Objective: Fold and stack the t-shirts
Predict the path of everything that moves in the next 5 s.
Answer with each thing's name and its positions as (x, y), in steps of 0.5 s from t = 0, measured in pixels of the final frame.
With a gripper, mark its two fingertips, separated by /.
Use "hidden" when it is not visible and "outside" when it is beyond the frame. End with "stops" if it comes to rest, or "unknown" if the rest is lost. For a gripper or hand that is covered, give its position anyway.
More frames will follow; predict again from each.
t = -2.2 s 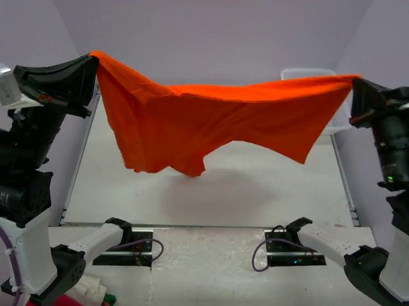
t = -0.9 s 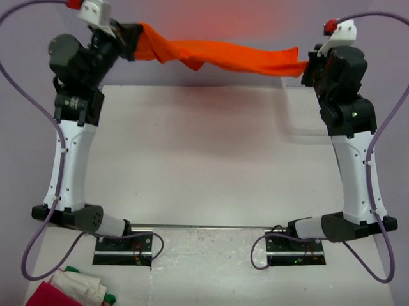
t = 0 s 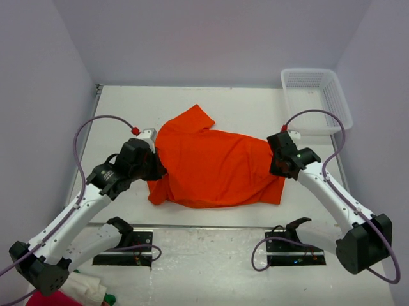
orange t-shirt: (211, 164) (211, 164) (211, 149) (191, 104) (147, 109) (191, 81) (184, 54) (204, 108) (204, 110) (202, 96) (199, 103)
robot's left gripper: (166, 170)/(166, 170) (168, 166)/(168, 166) (166, 131)/(166, 131) (95, 56)/(95, 56) (46, 16)/(46, 16) outside outside (159, 125)/(159, 125) (146, 136)/(146, 136) (122, 42)/(122, 42) outside
robot's right gripper: (277, 171)/(277, 171) (275, 175)/(275, 175) (273, 147)/(273, 147) (282, 40)/(282, 40) (308, 27)/(308, 27) (277, 18)/(277, 18) (282, 25)/(282, 25) (269, 141)/(269, 141) (272, 139)/(272, 139) (283, 52)/(283, 52) outside

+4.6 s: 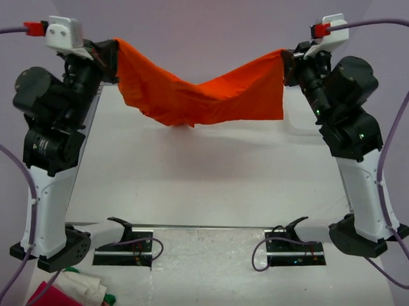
orange t-shirt: (201, 94) (199, 104) (194, 75) (193, 64) (197, 114) (197, 138) (197, 143) (197, 139) stops
robot's left gripper: (117, 39)/(117, 39) outside outside outside (161, 143)/(161, 143) (159, 180)/(159, 180) (153, 164)/(153, 164) (154, 156)/(154, 156) (146, 144)/(146, 144) (151, 136)/(151, 136) (130, 116)/(152, 108)
robot's right gripper: (284, 50)/(284, 50) outside outside (278, 28)/(278, 28) (269, 141)/(269, 141) (267, 160)/(267, 160) (272, 162)/(272, 162) (276, 154)/(276, 154) (276, 148)/(276, 148) (273, 143)/(273, 143) (264, 131)/(279, 132)

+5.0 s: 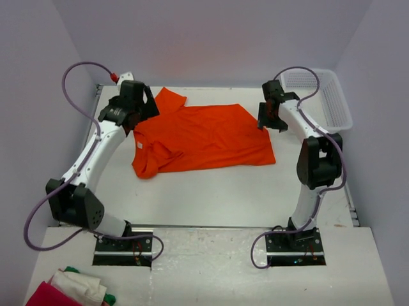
robot's left gripper: (131, 119)/(153, 111) (144, 160)/(154, 159) (143, 168)/(150, 167) (145, 171)/(147, 171) (137, 166)/(137, 166) (137, 163)/(137, 163) (137, 156)/(137, 156) (136, 157)/(136, 157) (136, 157)/(136, 157) (136, 159)/(136, 159) (129, 160)/(138, 159)
robot's right gripper: (264, 130)/(279, 131) (265, 127)/(283, 129) (261, 131)/(278, 132) (260, 130)/(277, 131) (258, 137)/(274, 138) (263, 154)/(278, 156) (268, 162)/(276, 163) (271, 162)/(276, 162) (271, 161)/(275, 162) (272, 154)/(280, 156) (253, 141)/(261, 142)

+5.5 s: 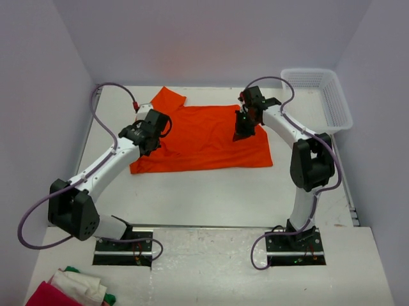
orange t-shirt: (197, 137) (197, 137) (197, 137) (196, 140) (194, 152) stops
robot's left gripper: (145, 145)/(146, 145) (164, 156)/(164, 156) (158, 159)/(158, 159) (154, 163)/(154, 163) (144, 173)/(144, 173) (138, 157)/(138, 157) (130, 141)/(130, 141) (133, 143)/(133, 143) (146, 152)/(146, 152) (165, 157)/(168, 156) (163, 165)/(166, 164)
robot's right gripper: (234, 140)/(234, 140) (228, 152)/(228, 152) (227, 161)/(227, 161) (226, 166)/(226, 166) (226, 179)/(226, 179) (202, 149)/(210, 148) (178, 159)/(185, 156) (163, 160)/(170, 157) (171, 168)/(178, 165) (219, 133)/(229, 132) (241, 131)/(251, 131)

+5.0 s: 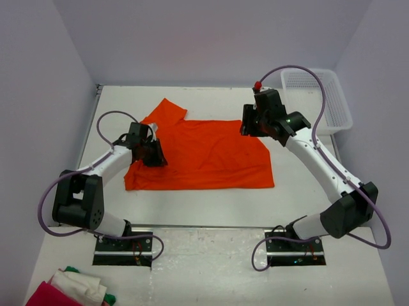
robot's left gripper: (164, 164)/(167, 164) (162, 166)/(165, 165) (167, 167)/(167, 167) (176, 157)/(176, 157) (179, 153)/(179, 153) (174, 149)/(183, 148) (147, 143)/(163, 140) (136, 170)/(145, 168) (130, 182)/(137, 181) (131, 185)/(133, 185) (126, 180)/(126, 180)
robot's right gripper: (241, 130)/(251, 130) (244, 133)/(254, 133) (245, 135)/(256, 135) (242, 137)/(252, 137) (241, 138)/(251, 138) (238, 139)/(248, 139) (235, 142)/(245, 141) (235, 140)/(244, 140) (235, 142)/(244, 141) (235, 142)/(244, 141) (226, 164)/(226, 164)

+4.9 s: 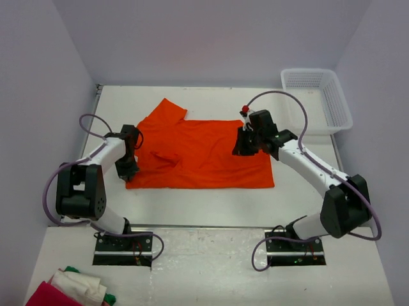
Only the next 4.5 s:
robot's left gripper: (127, 181)/(127, 181) (125, 180)/(125, 180) (125, 185)/(125, 185) (123, 186)/(123, 186) (122, 187)/(123, 186) (109, 167)/(125, 161) (150, 156)/(158, 154) (151, 151)/(160, 149) (149, 151)/(159, 149) (152, 151)/(156, 151)
robot's right gripper: (232, 153)/(232, 153) (217, 178)/(217, 178) (217, 180)/(217, 180) (223, 181)/(223, 181) (222, 183)/(222, 183) (217, 173)/(217, 173) (225, 136)/(225, 136) (244, 134)/(244, 134) (246, 139)/(246, 139) (247, 141)/(247, 141)

